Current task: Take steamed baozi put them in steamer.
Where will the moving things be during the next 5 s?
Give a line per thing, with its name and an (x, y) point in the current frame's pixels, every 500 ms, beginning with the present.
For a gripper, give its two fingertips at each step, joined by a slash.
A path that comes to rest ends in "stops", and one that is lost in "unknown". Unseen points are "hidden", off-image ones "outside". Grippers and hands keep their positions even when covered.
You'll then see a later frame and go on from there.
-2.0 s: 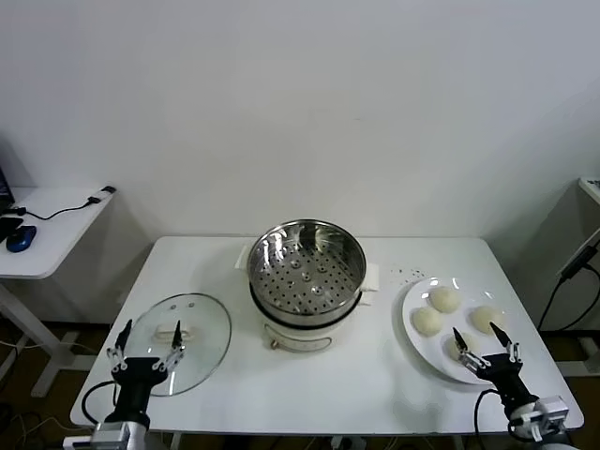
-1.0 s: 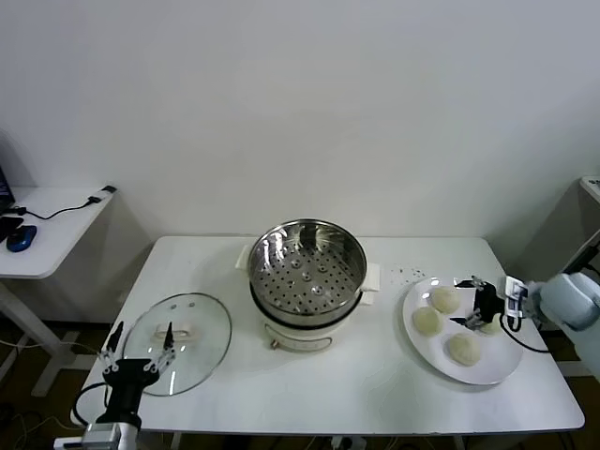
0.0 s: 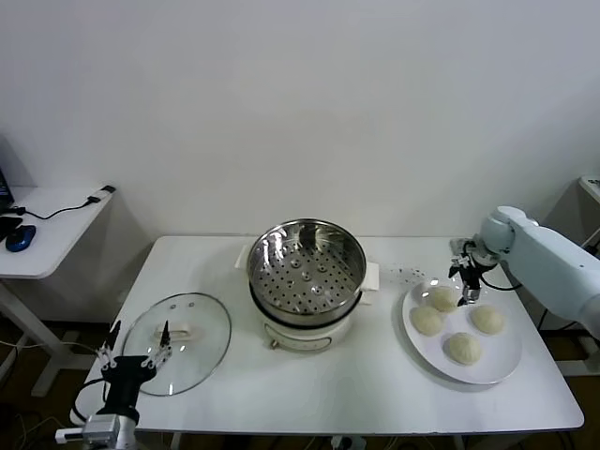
white baozi: (444, 299) (443, 299) (439, 298) (420, 257) (380, 222) (342, 222) (328, 233) (314, 245) (308, 249) stops
robot's left gripper: (117, 319)/(164, 319) (116, 322)/(163, 321) (116, 323)/(163, 323) (118, 326)/(165, 326) (119, 327)/(166, 326) (119, 328)/(165, 328) (122, 327)/(168, 328) (122, 328)/(168, 328) (124, 324)/(171, 325) stops
robot's right gripper: (449, 283)/(457, 312) (444, 290)/(452, 317) (443, 293)/(448, 311) (424, 251)/(434, 268) (353, 212)/(373, 222) (302, 230)/(323, 233) (301, 249)/(321, 252) (295, 247)/(327, 251) (326, 215)/(357, 233) (408, 240)/(420, 271) (431, 292)/(439, 323)

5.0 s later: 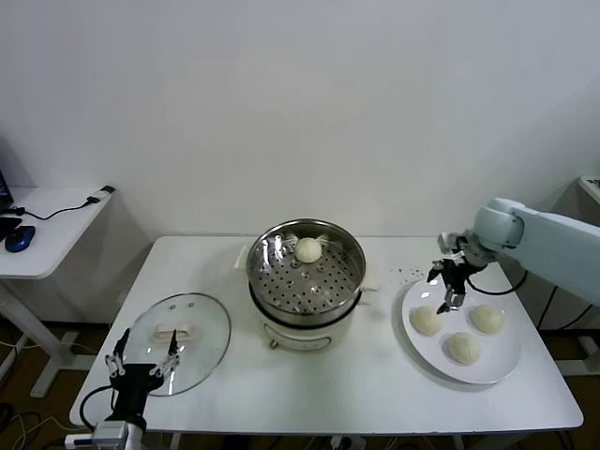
white baozi: (427, 321) (426, 320) (425, 320) (420, 287) (414, 246) (335, 216) (287, 251) (283, 271) stops
robot's left gripper: (127, 327)/(173, 328) (126, 331)/(172, 331) (127, 331)/(172, 332) (126, 332)/(172, 333) (132, 330)/(177, 331) (131, 328)/(176, 329) (130, 330)/(176, 331) (128, 335)/(174, 336) (129, 335)/(175, 335) (133, 335)/(178, 336) (134, 339)/(180, 340)
robot's right gripper: (431, 292)/(439, 323) (427, 307)/(433, 337) (425, 311)/(430, 336) (427, 302)/(431, 323) (402, 230)/(404, 250) (322, 216)/(324, 237) (286, 253)/(288, 274) (284, 265)/(286, 293) (298, 247)/(302, 277) (388, 244)/(398, 275) (449, 299)/(462, 333)

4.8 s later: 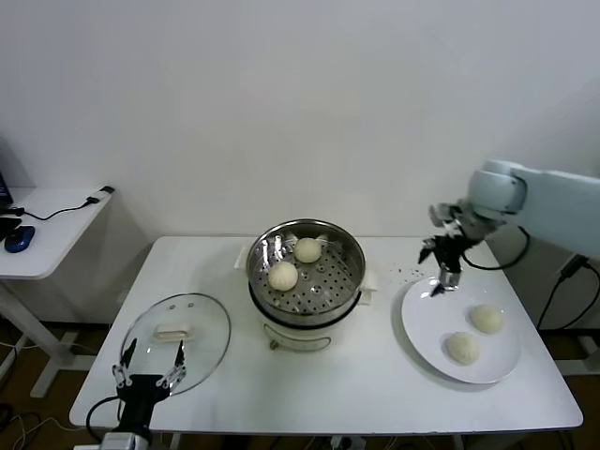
white baozi: (463, 348) (463, 348) (462, 348) (461, 347) (458, 329) (419, 271) (360, 240) (324, 269) (317, 283) (310, 297) (310, 297)
robot's right gripper: (432, 277)/(443, 311) (462, 321)/(475, 356) (460, 334)/(473, 368) (459, 339)/(469, 365) (456, 328)/(466, 351) (406, 244)/(427, 261) (333, 240)/(359, 246) (305, 290)/(331, 289) (296, 305)/(329, 303) (299, 276)/(336, 280) (380, 234)/(402, 263)

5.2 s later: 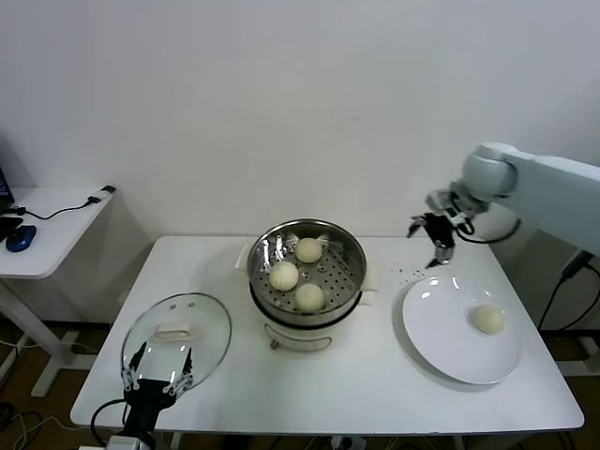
white baozi: (487, 319) (487, 319) (486, 318) (486, 318) (485, 317) (465, 280) (385, 222) (344, 238) (338, 261) (338, 265) (337, 269)
robot's right gripper: (422, 246)/(438, 278) (483, 292)/(493, 325) (492, 303)/(502, 335) (484, 306)/(494, 336) (485, 311)/(492, 332) (458, 271)/(463, 291) (381, 219)/(384, 239) (343, 237)/(347, 257) (339, 261)/(344, 281) (336, 262)/(341, 289) (337, 250)/(342, 279)

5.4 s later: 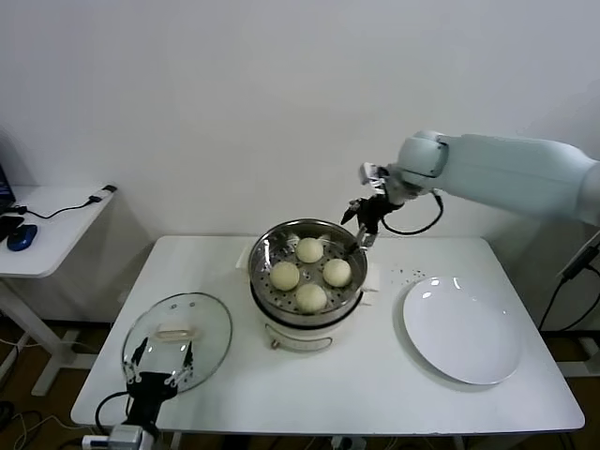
glass lid with white handle: (176, 344) (176, 344) (176, 344) (176, 344) (176, 344) (176, 344) (175, 343) (171, 339) (174, 322) (186, 284) (209, 254)
robot's left gripper: (146, 336)/(189, 340) (136, 329)/(181, 332) (131, 324)/(178, 330) (141, 314)/(164, 339) (157, 317)/(166, 341) (168, 311)/(175, 334) (171, 300)/(178, 319) (172, 304)/(175, 310) (159, 295)/(160, 297) (134, 248)/(135, 251) (207, 212)/(208, 215)
robot's right gripper: (344, 225)/(348, 256) (353, 209)/(339, 240) (384, 226)/(359, 248) (439, 260)/(409, 272) (463, 282)/(431, 290) (473, 287)/(439, 295) (476, 293)/(442, 300) (479, 296)/(445, 303) (482, 293)/(448, 300) (481, 289)/(447, 296) (481, 285)/(448, 292)

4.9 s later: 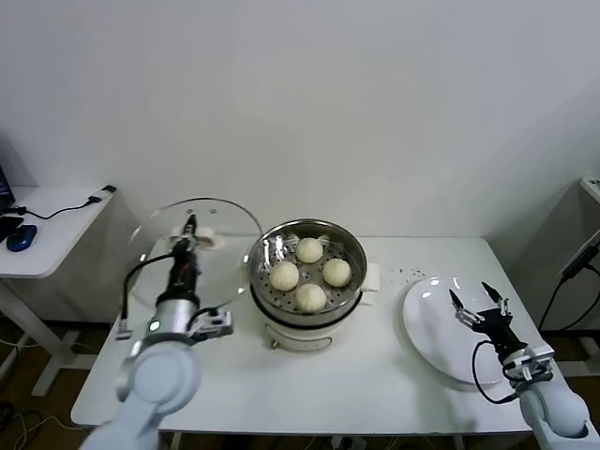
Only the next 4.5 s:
glass lid with white handle: (196, 254) (260, 255) (304, 258) (307, 264) stops
robot's left gripper: (190, 216)/(191, 218) (272, 214)/(272, 217) (306, 220)/(306, 223) (309, 226)/(310, 228) (308, 230)/(308, 233) (306, 227)/(306, 238) (291, 223)/(296, 250) (246, 235)/(268, 263) (159, 276)/(202, 287) (113, 311)/(160, 310)
robot's right gripper: (480, 285)/(447, 292) (487, 287)/(453, 293) (493, 290)/(459, 296) (496, 291)/(461, 298) (496, 293)/(462, 299) (500, 294)/(465, 300) (505, 295)/(470, 300) (503, 294)/(468, 300) (494, 293)/(458, 300) (479, 293)/(443, 300)

